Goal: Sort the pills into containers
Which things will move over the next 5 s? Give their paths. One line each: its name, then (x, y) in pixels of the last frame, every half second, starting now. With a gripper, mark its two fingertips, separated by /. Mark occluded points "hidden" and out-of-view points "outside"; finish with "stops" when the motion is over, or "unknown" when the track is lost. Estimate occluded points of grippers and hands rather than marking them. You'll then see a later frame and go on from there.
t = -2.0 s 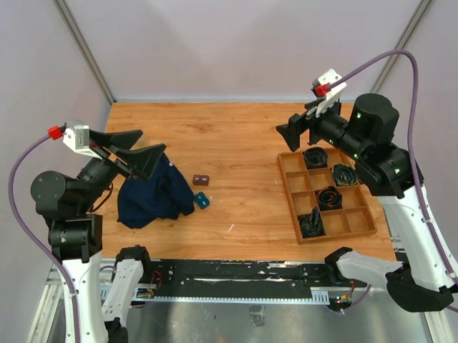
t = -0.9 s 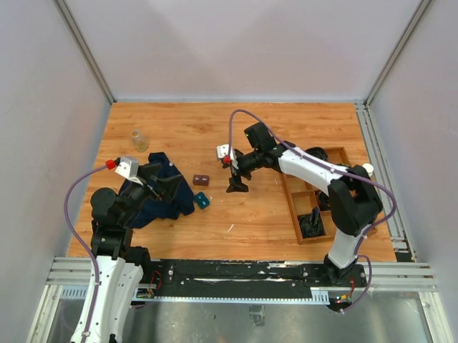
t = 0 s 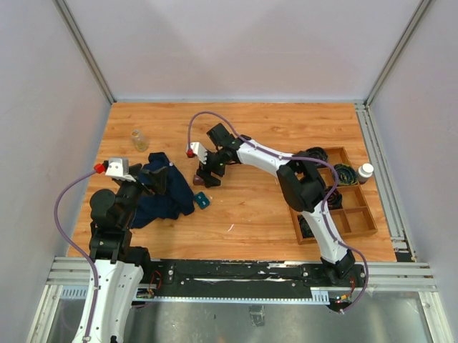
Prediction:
brown pill box: (201, 180) (200, 179) (207, 187) (234, 191) (243, 191) (242, 191) (240, 191) (240, 191) (241, 193) (242, 195) (243, 197)
robot's left gripper: (141, 164)/(165, 166) (141, 164)/(165, 166) (145, 164)/(169, 168) (183, 172)/(194, 178) (219, 192)/(228, 193) (227, 192)/(234, 190) (236, 193)/(240, 191) (239, 193)/(241, 192) (238, 194)/(240, 193) (238, 197)/(240, 196) (239, 200)/(241, 200)
robot's right gripper: (206, 187)/(208, 172) (204, 184)/(205, 175) (213, 192)/(213, 184) (242, 197)/(241, 186) (250, 196)/(248, 184) (248, 197)/(247, 185) (247, 197)/(245, 185) (246, 197)/(245, 186) (247, 199)/(246, 184) (251, 189)/(253, 172) (249, 183)/(252, 172)

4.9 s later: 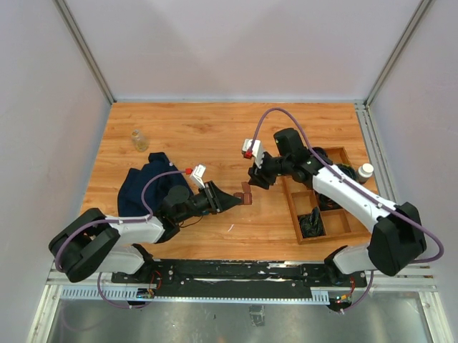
brown pill box: (243, 197) (240, 194) (238, 190) (236, 189) stops
robot's left gripper: (239, 200)/(241, 200) (235, 198)/(237, 198) (233, 192)/(235, 191) (227, 191)/(234, 188) (214, 181)/(225, 180) (183, 158)/(206, 159) (148, 124)/(170, 115) (126, 127)/(150, 120) (129, 137)/(147, 132) (130, 138)/(146, 133) (134, 141)/(147, 137)
robot's right gripper: (249, 182)/(252, 172) (254, 184)/(259, 162) (255, 186)/(257, 164) stops

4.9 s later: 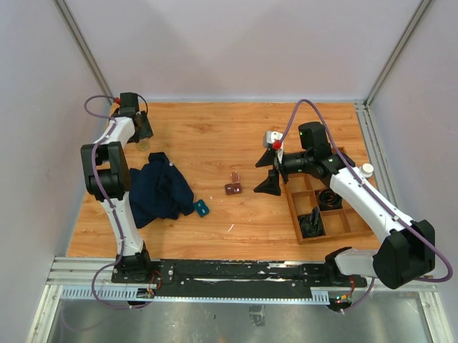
clear pill bottle: (142, 140) (153, 136) (207, 151) (245, 170) (253, 176) (253, 177) (252, 179) (252, 184) (252, 186) (253, 189) (254, 191)
robot's left gripper: (133, 141)/(147, 136) (142, 142)/(154, 137) (209, 142)/(217, 143) (243, 172)/(249, 175) (247, 173)/(254, 174) (248, 174)/(255, 174) (248, 176)/(255, 176) (236, 176)/(246, 182) (223, 177)/(234, 193) (223, 178)/(234, 204) (225, 177)/(236, 206)
robot's right gripper: (254, 189)/(256, 166) (254, 190)/(255, 166) (258, 194)/(256, 165) (257, 195)/(255, 164) (247, 192)/(249, 166) (247, 188)/(249, 169) (247, 187)/(248, 171) (248, 196)/(247, 180) (251, 196)/(249, 181) (251, 198)/(249, 183) (253, 202)/(250, 186)

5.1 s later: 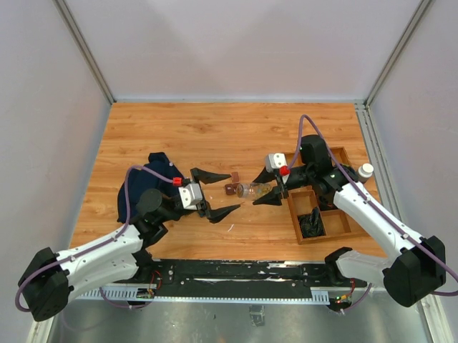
robot's left gripper: (231, 176)/(240, 204) (240, 181)/(245, 202) (243, 185)/(246, 199) (243, 187)/(247, 198) (241, 184)/(246, 187) (236, 183)/(248, 188) (228, 179)/(240, 202) (242, 180)/(248, 202) (242, 180)/(246, 194) (244, 181)/(248, 193) (243, 183)/(249, 188)

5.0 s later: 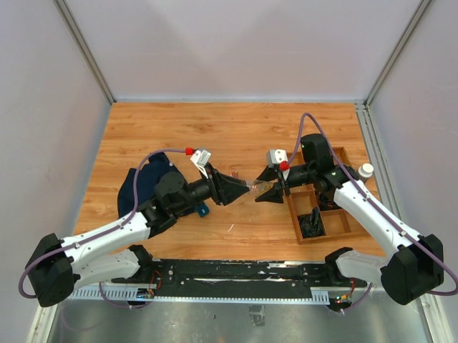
robot's left gripper: (243, 183)/(249, 188) (239, 180)/(252, 187) (230, 176)/(243, 198) (237, 172)/(247, 199) (245, 177)/(249, 193) (247, 177)/(251, 189) (249, 175)/(257, 178) (241, 172)/(259, 174) (234, 172)/(251, 186) (237, 170)/(250, 194) (246, 174)/(252, 191)

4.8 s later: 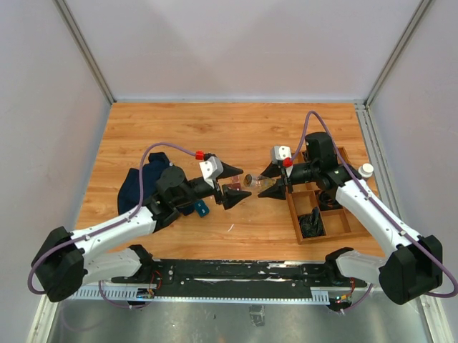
robot's left gripper: (243, 172)/(251, 192) (249, 175)/(254, 188) (250, 176)/(254, 186) (247, 178)/(254, 184) (247, 181)/(253, 182) (233, 176)/(247, 193) (238, 168)/(246, 195) (248, 173)/(251, 190) (250, 174)/(252, 186) (247, 175)/(253, 181) (242, 171)/(257, 172)

